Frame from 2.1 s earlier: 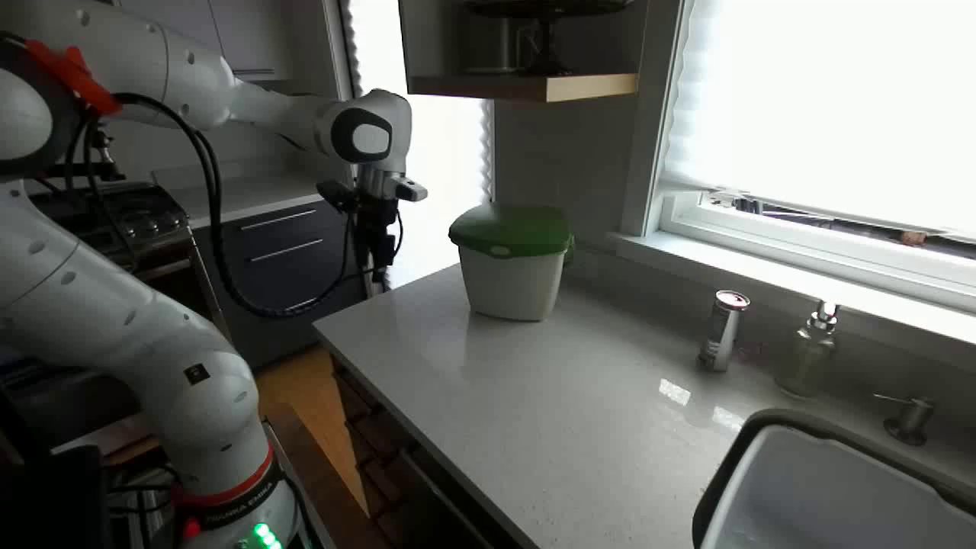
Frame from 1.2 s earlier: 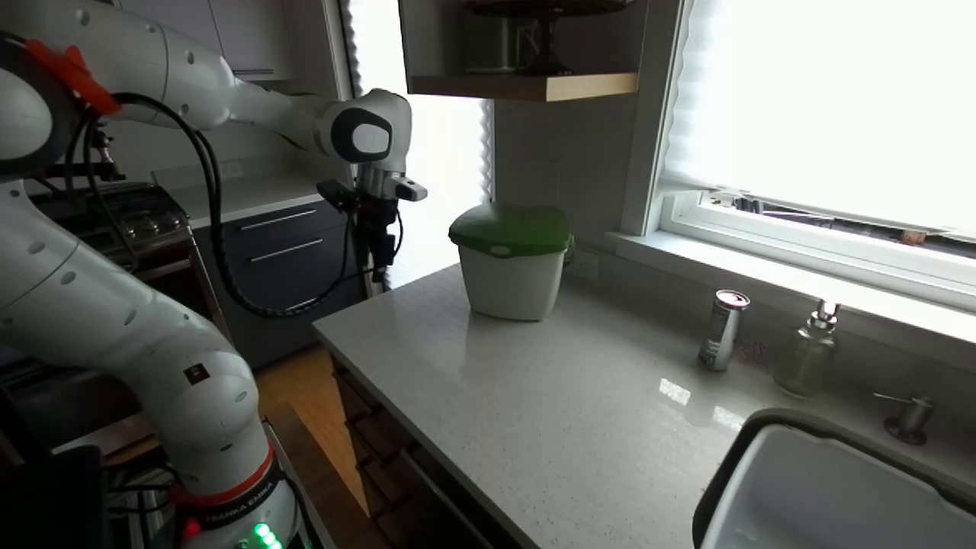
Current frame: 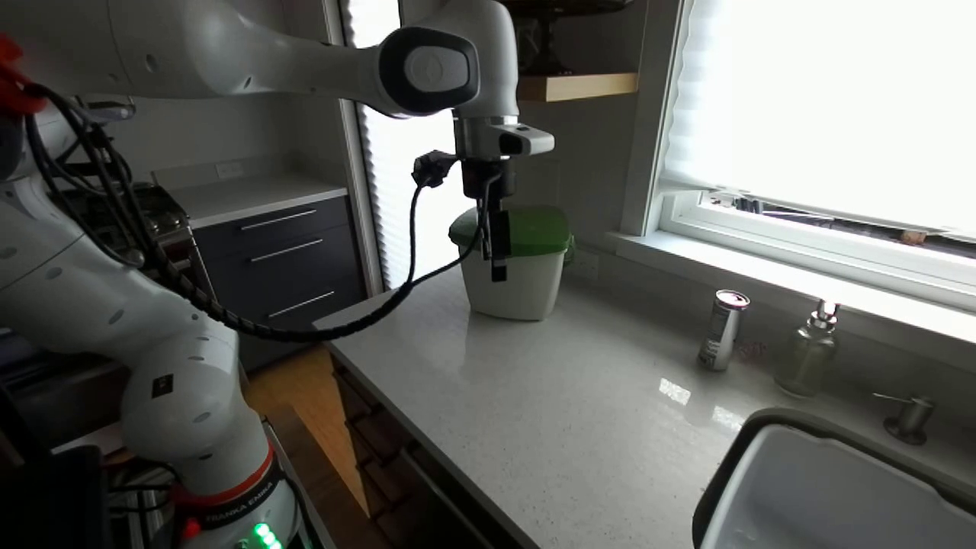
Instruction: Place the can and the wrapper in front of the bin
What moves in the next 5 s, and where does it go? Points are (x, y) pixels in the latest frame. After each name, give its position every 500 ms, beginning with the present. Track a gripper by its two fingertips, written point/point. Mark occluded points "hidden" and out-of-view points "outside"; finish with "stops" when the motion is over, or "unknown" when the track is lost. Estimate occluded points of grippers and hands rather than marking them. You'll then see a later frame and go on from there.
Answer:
slim silver can: (723, 331) (723, 331) (723, 331) (723, 331) (723, 331) (723, 331) (723, 331) (723, 331) (717, 327) (709, 322) (702, 317)
gripper: (499, 281)/(490, 262) (580, 295)/(555, 271) (602, 290)/(573, 267) (670, 295)/(633, 276) (719, 308)/(680, 289) (737, 315)/(699, 295) (737, 314)/(699, 293) (738, 317)/(707, 295) (741, 314)/(719, 295) (744, 313)/(725, 298) (723, 295)/(695, 282)

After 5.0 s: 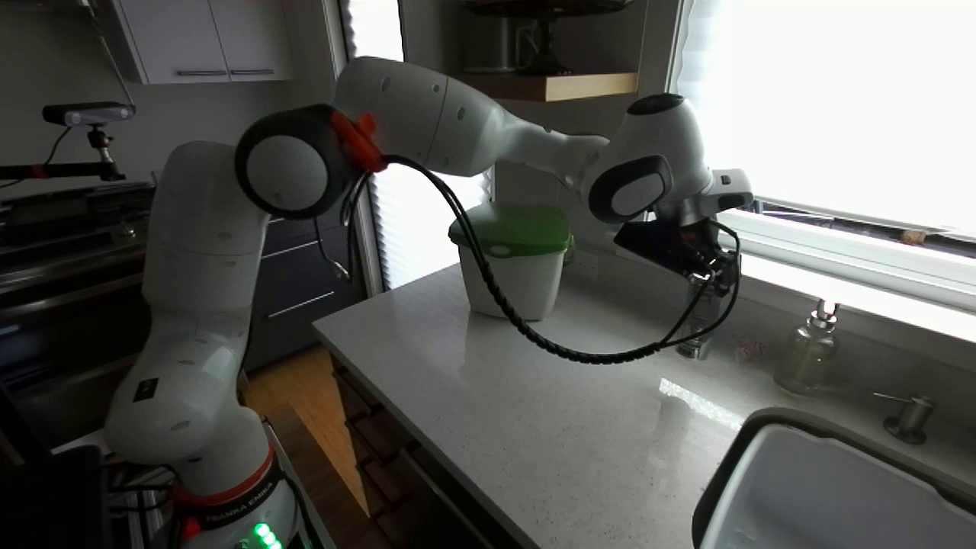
slim silver can: (702, 317) (646, 344) (590, 371) (515, 348) (509, 351) (493, 335) (476, 319) stops
gripper: (723, 295)/(695, 282) (687, 323)/(656, 308) (613, 351)/(584, 333) (529, 334)/(502, 321) (525, 331)/(498, 319) (505, 308)/(478, 300) (487, 293)/(460, 288) (485, 290)/(458, 287) (490, 292)/(463, 289) (500, 294)/(460, 287) (506, 299)/(468, 290)

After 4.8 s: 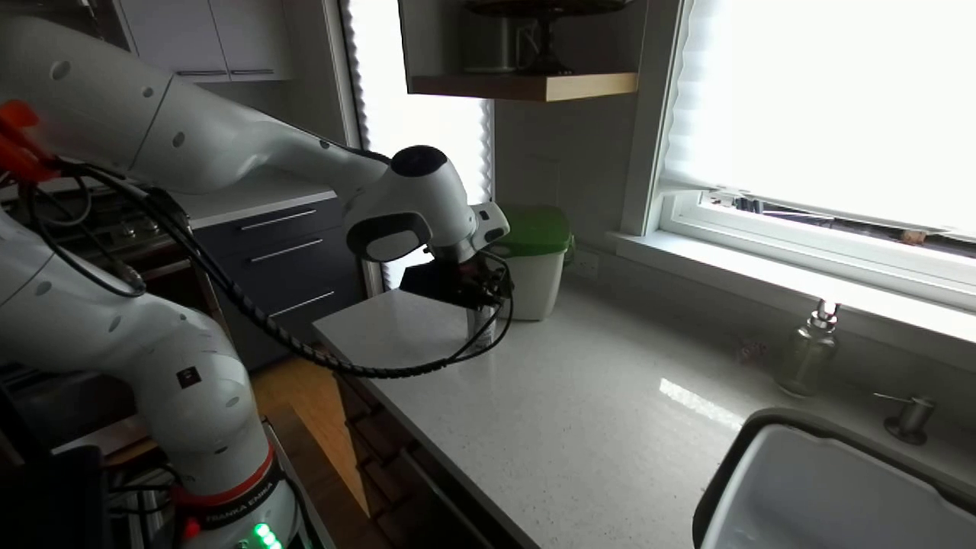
gripper: (500, 302)/(462, 293) (509, 292)/(470, 282) (558, 258)/(518, 248) (657, 273)/(612, 263) (716, 287)/(670, 276) (743, 298)/(696, 286) (740, 304)/(695, 292) (748, 327)/(704, 311) (762, 348)/(717, 329) (753, 356)/(727, 344) (742, 359)/(741, 359)

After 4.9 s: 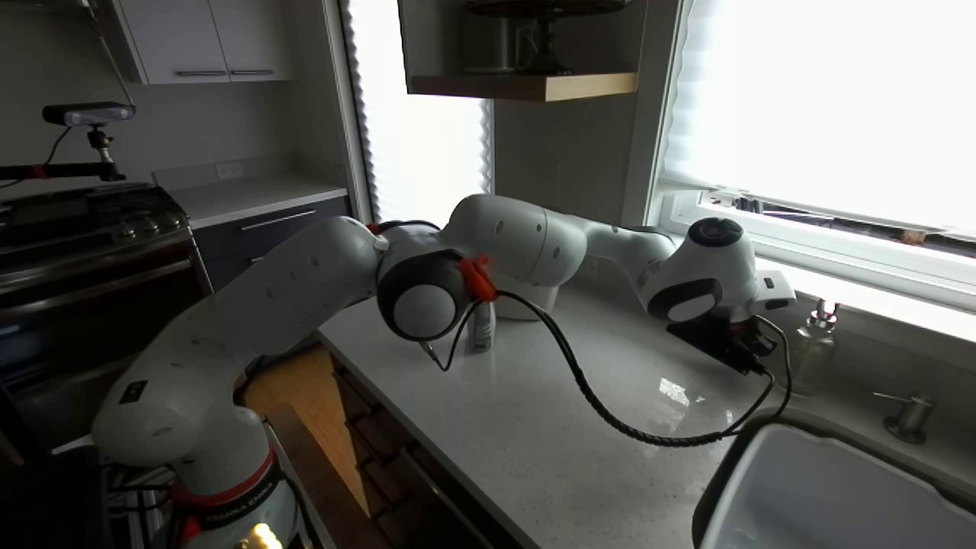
clear and pink plastic wrapper: hidden hidden (682, 363) (637, 364) (562, 365) (487, 367) (467, 371) (474, 376) stops
gripper: (743, 358)/(741, 357) (737, 370)/(736, 370) (720, 366)/(719, 366) (654, 370)/(654, 370) (555, 388)/(554, 388) (483, 385)/(483, 385) (478, 382)/(477, 382) (512, 380)/(493, 382) (566, 327)/(519, 325) (593, 279)/(546, 280) (603, 293)/(559, 298)

